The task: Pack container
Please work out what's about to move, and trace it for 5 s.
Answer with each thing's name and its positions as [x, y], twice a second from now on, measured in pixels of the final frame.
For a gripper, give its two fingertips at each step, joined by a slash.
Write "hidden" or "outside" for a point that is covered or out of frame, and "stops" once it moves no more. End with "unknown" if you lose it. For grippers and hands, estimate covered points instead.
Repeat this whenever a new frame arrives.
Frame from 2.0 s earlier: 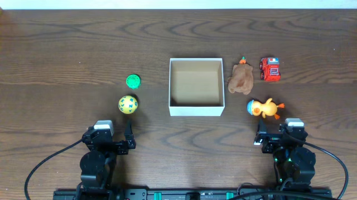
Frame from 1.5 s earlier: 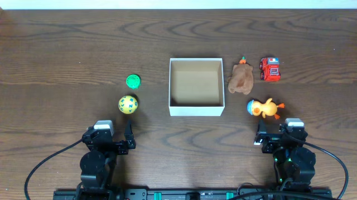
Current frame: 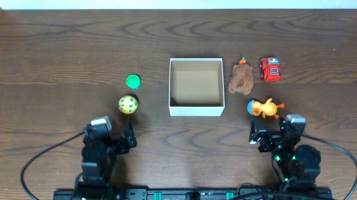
brown plush capybara: [241, 77] [241, 77] [241, 77] [241, 77] [222, 67] [202, 62] [183, 74] stops
robot's left gripper: [105, 123]/[132, 120] [94, 92]/[124, 87] [97, 93]/[125, 87] stops
robot's right gripper: [253, 117]/[278, 118] [258, 80]/[288, 81] [243, 68]/[268, 71] [233, 77]/[251, 80] [241, 70]/[247, 71] [196, 65]/[204, 66] [172, 70]/[193, 72] [174, 71]/[195, 70] [261, 48]/[287, 59] [270, 65]/[292, 73] [267, 71]/[282, 76]

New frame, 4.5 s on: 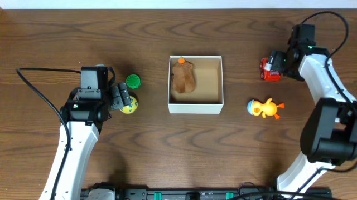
red toy fire truck: [270, 69] [271, 69] [271, 68] [272, 66] [273, 66] [273, 66] [267, 57] [227, 61] hidden [205, 78] [205, 78]
robot's right gripper: [270, 65]/[292, 73] [267, 71]/[282, 76] [265, 71]/[283, 76] [267, 72]/[286, 78] [266, 71]/[287, 73] [266, 71]/[283, 72] [264, 65]/[280, 66] [212, 66]/[230, 65] [191, 84]/[209, 84] [199, 75]/[220, 76] [200, 67]/[222, 65]

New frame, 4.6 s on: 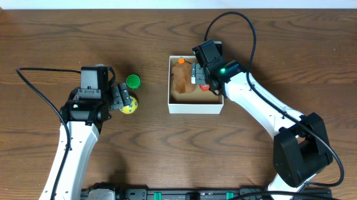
orange toy duck with blue cap: hidden hidden [264, 108] [263, 108] [241, 101] [215, 93] [205, 94] [200, 95] stops
robot's left gripper: [97, 95]/[125, 89] [97, 95]/[125, 89] [97, 95]/[125, 89] [97, 95]/[125, 89] [97, 95]/[125, 89] [97, 95]/[125, 89] [97, 95]/[125, 89] [97, 95]/[125, 89] [99, 95]/[127, 89] [112, 96]/[139, 93] [118, 102]/[142, 100]
robot's right gripper: [197, 71]/[219, 72] [212, 65]/[236, 64] [260, 87]/[284, 97] [262, 100]/[270, 104] [246, 85]/[246, 85] [217, 79]/[217, 79] [207, 84]/[207, 84] [201, 77]/[216, 81] [278, 78]/[298, 99] [285, 82]/[305, 103] [285, 82]/[305, 103]

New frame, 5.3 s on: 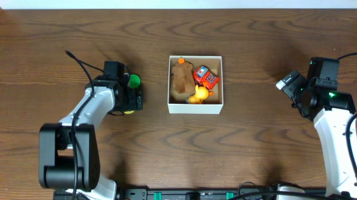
yellow ball with blue letters: [128, 104] hidden [171, 84] [177, 91] [178, 95] stops
small round green toy: [133, 81] [133, 81] hidden hidden hidden [133, 81] hidden hidden hidden [155, 63] [186, 84]
robot's left gripper: [120, 103]/[141, 102] [128, 83]/[141, 82] [171, 82]/[183, 86] [176, 86]/[196, 94] [150, 74]/[172, 80] [123, 74]/[142, 75] [125, 77]/[142, 78] [127, 77]/[143, 78] [128, 77]/[139, 77] [163, 60]/[177, 66] [203, 82]/[215, 90]

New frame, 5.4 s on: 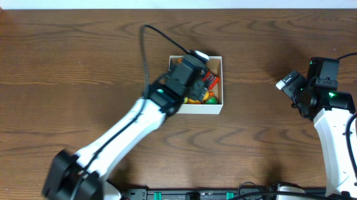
robot's left gripper: [186, 68]/[209, 80] [85, 62]/[118, 57] [76, 64]/[108, 56] [76, 64]/[108, 56] [76, 64]/[108, 57] [76, 64]/[108, 57] [76, 64]/[108, 57] [76, 64]/[108, 57] [75, 82]/[108, 75] [72, 117]/[104, 106] [84, 130]/[112, 119]
robot's right gripper: [285, 82]/[305, 103] [285, 82]/[305, 103] [285, 82]/[305, 103] [285, 82]/[305, 104] [290, 87]/[317, 103] [275, 121]/[303, 130] [270, 123]/[296, 132] stops

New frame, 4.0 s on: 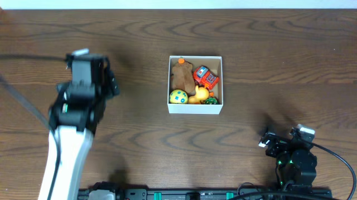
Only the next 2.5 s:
robot's left gripper: [75, 82]/[108, 75] [72, 117]/[104, 106] [84, 130]/[112, 119] stops

